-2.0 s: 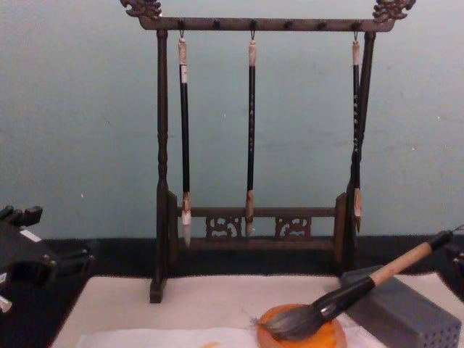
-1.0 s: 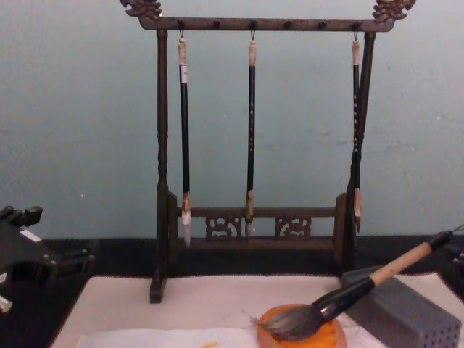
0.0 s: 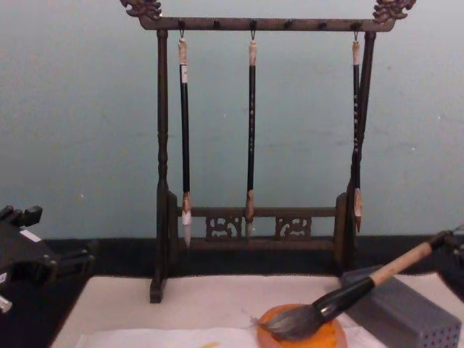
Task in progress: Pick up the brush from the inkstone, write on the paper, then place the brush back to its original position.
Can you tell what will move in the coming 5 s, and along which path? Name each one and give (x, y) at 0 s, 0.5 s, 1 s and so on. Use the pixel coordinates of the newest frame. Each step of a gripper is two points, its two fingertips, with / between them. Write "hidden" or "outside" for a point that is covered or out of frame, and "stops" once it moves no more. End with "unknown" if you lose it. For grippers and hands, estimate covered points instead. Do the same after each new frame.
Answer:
robot's right gripper: (449, 238)/outside (455, 223)/outside outside (458, 234)/outside (431, 233)/(457, 277) (408, 227)/(431, 269) (397, 226)/(421, 267) (398, 225)/(423, 265) (399, 227)/(422, 264) (405, 236)/(416, 255) (409, 242)/(414, 250)

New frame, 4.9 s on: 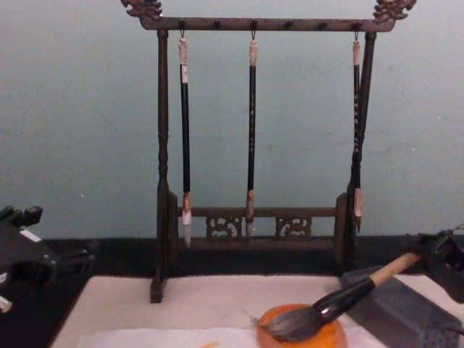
large calligraphy brush: (352, 293) (351, 286) (351, 259) (355, 222) (340, 194) (330, 191) (328, 210) (319, 252) (311, 282) (333, 285) (346, 269)
robot's right gripper: (409, 242)/(414, 250) (404, 228)/(410, 235) (387, 186)/(394, 190) (374, 135)/(382, 138) (344, 102)/(353, 102) (324, 90)/(333, 88) (325, 98)/(333, 97) (306, 159)/(315, 157) (291, 195)/(300, 191) (321, 197)/(330, 193) (344, 175)/(353, 172)

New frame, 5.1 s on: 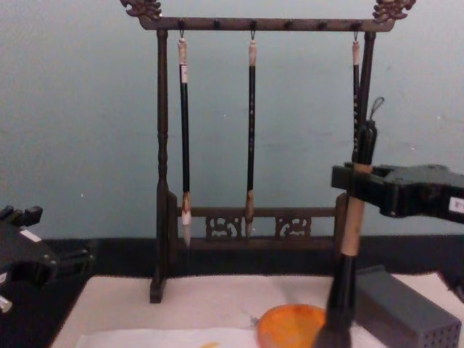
large calligraphy brush: (347, 265) (301, 253) (277, 277) (302, 285) (305, 263) (308, 240) (311, 225) (312, 222) (321, 210) (350, 193) (363, 215)
robot's right gripper: (338, 170)/(347, 167) (296, 150)/(305, 147) (268, 180)/(278, 177) (296, 189)/(305, 186) (316, 178)/(325, 176) (307, 155)/(316, 154) (317, 120)/(326, 119) (316, 121)/(325, 120) (331, 105)/(340, 106) (396, 102)/(402, 109) (425, 142)/(429, 151)

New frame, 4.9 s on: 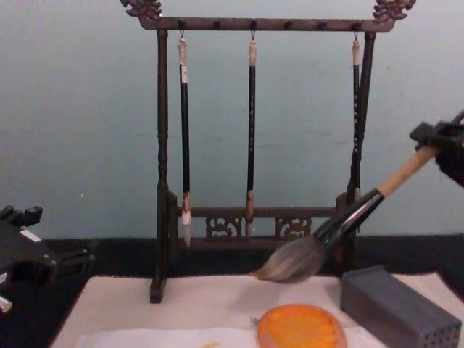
large calligraphy brush: (361, 207) (369, 247) (368, 267) (363, 276) (361, 281) (361, 282) (363, 283) (363, 283) (361, 286) stops
robot's right gripper: (423, 132)/(428, 141) (433, 180)/(438, 190) (428, 203)/(433, 213) (417, 216)/(421, 224) (419, 217)/(424, 225) (421, 223)/(426, 232) (423, 228)/(427, 238) (424, 230)/(428, 239) (418, 219)/(431, 247) (413, 209)/(436, 257) (413, 201)/(438, 249)

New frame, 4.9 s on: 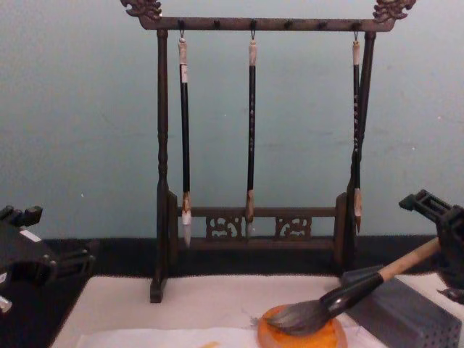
robot's right gripper: (411, 202)/(435, 249) (428, 210)/(454, 261) (438, 209)/outside (429, 188)/outside (402, 216)/(461, 213) (407, 235)/outside (416, 245)/outside stops

